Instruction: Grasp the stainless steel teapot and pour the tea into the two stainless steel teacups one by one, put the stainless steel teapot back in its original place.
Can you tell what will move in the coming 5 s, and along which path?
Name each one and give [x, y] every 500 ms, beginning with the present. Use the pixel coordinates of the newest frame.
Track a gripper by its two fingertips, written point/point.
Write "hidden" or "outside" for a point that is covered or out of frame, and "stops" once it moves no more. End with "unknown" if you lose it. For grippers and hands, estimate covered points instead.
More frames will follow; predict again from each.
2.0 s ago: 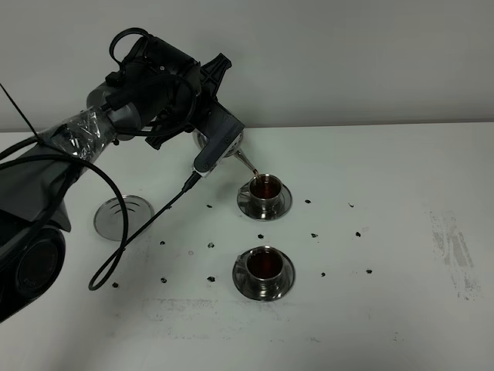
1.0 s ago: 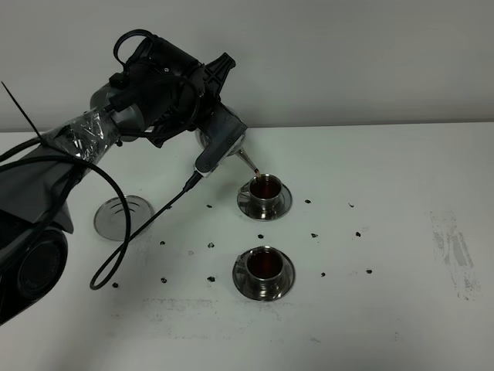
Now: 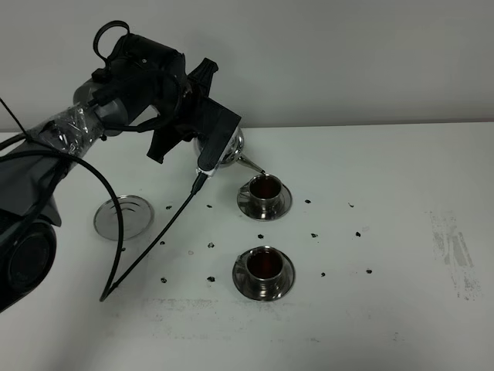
stainless steel teapot: [220, 145] [206, 134] [195, 144] [192, 180] [192, 215] [172, 215] [139, 200] [108, 186] [107, 189] [109, 195] [113, 199]
black robot gripper: [201, 125]/[198, 134] [183, 121]/[179, 132] [169, 134]/[165, 147] [164, 178]/[162, 193] [164, 217]/[165, 232] [145, 221]/[147, 237] [113, 212]/[118, 231] [84, 204]/[90, 225] [87, 206]/[97, 224] [92, 210]/[104, 226] [96, 212]/[108, 228]

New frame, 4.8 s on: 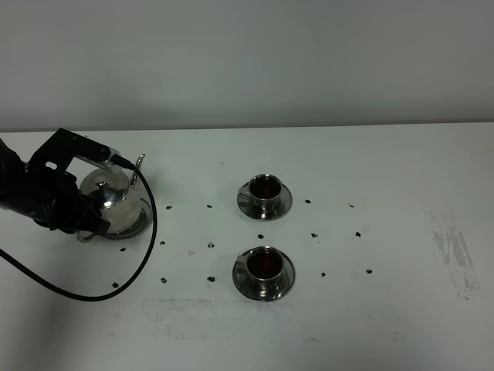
black robot gripper: [95, 212]/[107, 228] [97, 213]/[110, 229] [99, 213]/[111, 229] [100, 213]/[112, 229] [100, 213]/[113, 228] [101, 212]/[114, 228] [101, 212]/[115, 228] [106, 207]/[117, 224] [102, 200]/[117, 222] [84, 187]/[91, 209] [66, 178]/[69, 202]

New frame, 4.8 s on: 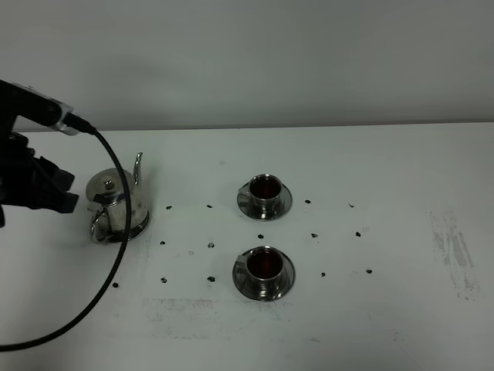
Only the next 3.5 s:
black robot gripper: [73, 179]/[76, 202] [54, 176]/[57, 202] [38, 173]/[40, 202] outside outside outside outside outside

